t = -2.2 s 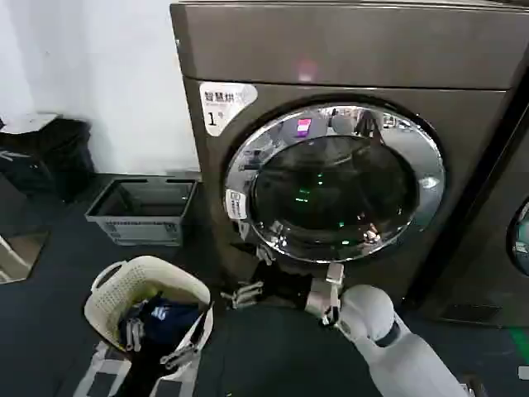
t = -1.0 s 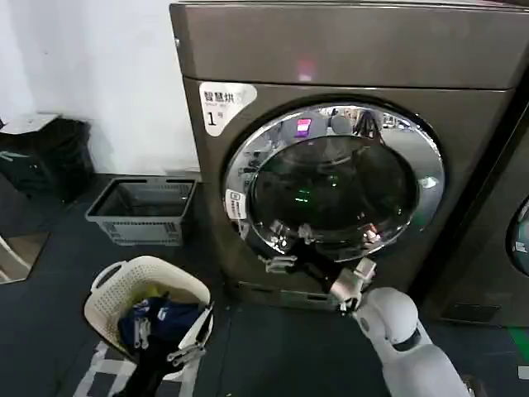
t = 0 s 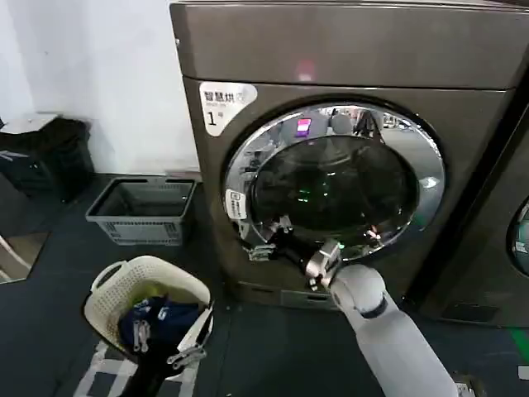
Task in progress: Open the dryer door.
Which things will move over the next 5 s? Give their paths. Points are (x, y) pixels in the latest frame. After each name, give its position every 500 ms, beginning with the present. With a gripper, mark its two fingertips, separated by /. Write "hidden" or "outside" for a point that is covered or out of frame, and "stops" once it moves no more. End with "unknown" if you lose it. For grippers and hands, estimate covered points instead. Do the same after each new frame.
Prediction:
round chrome and glass dryer door: (335, 183) (334, 184) (334, 185) (334, 187) (333, 192) (333, 197) (333, 201) (333, 206) (334, 212) (336, 220) (340, 227)
robot's left gripper: (171, 294)/(207, 307) (172, 294)/(208, 308) (172, 294)/(208, 307) (171, 294)/(207, 308) (167, 294)/(203, 307) (153, 286)/(186, 298) (126, 264)/(159, 271) (106, 243)/(139, 248) (109, 234)/(143, 241) (116, 233)/(150, 240) (139, 218)/(168, 227)
robot's right gripper: (233, 224)/(254, 204) (224, 220)/(244, 200) (215, 221)/(234, 200) (214, 233)/(231, 209) (214, 243)/(228, 216) (219, 254)/(231, 225) (221, 266)/(231, 234) (225, 278)/(235, 245) (229, 298)/(237, 261) (239, 320)/(243, 277) (254, 349)/(254, 299)

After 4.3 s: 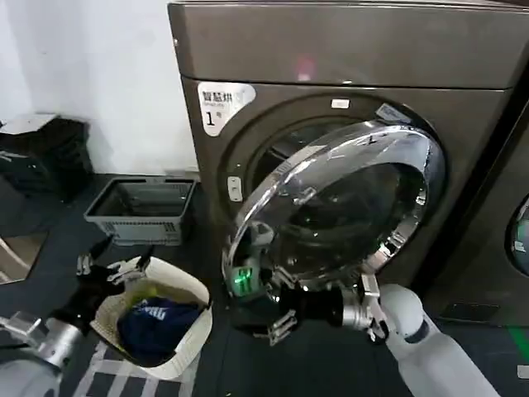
round chrome and glass dryer door: (335, 217) (339, 224) (342, 232) (349, 241) (353, 243) (354, 244) (365, 252) (387, 264) (418, 275) (449, 282) (478, 283)
robot's left gripper: (112, 233)/(146, 240) (130, 229)/(162, 237) (151, 203)/(178, 214) (203, 206)/(226, 222) (244, 223)/(266, 244) (271, 229)/(292, 253) (296, 235)/(316, 262) (319, 248)/(339, 280) (339, 264)/(359, 300) (373, 281)/(393, 321) (410, 288)/(431, 331)
robot's right gripper: (234, 311)/(240, 271) (249, 337)/(251, 290) (259, 360)/(259, 309) (271, 379)/(272, 325) (295, 361)/(299, 312) (332, 331)/(341, 290) (392, 300)/(410, 269) (519, 264)/outside outside outside outside

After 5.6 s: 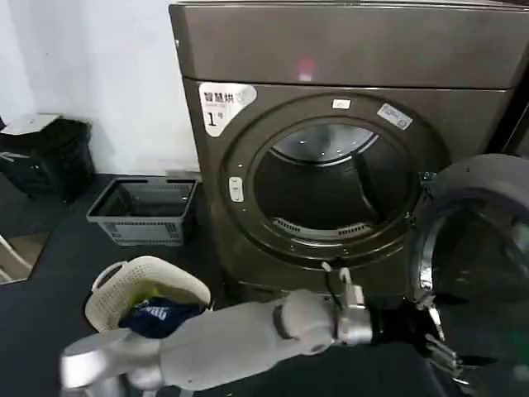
round chrome and glass dryer door: (502, 278) (512, 271) (517, 259) (518, 248) stops
robot's left gripper: (466, 302)/(490, 349) (513, 307)/outside (514, 295)/outside (471, 267)/(497, 301) (465, 266)/(490, 299) (482, 270)/(508, 307) outside (449, 289)/(464, 338) (374, 286)/(380, 330) (310, 272)/(312, 309) (255, 268)/(255, 301)

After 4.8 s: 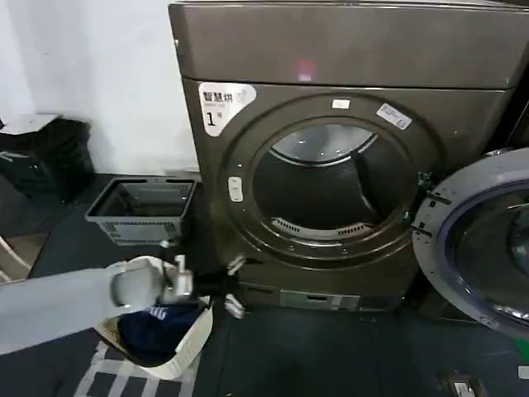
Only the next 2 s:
robot's left gripper: (280, 268)/(281, 303) (221, 273)/(222, 305) (178, 271)/(177, 302) (149, 276)/(147, 306) (130, 278)/(128, 307)

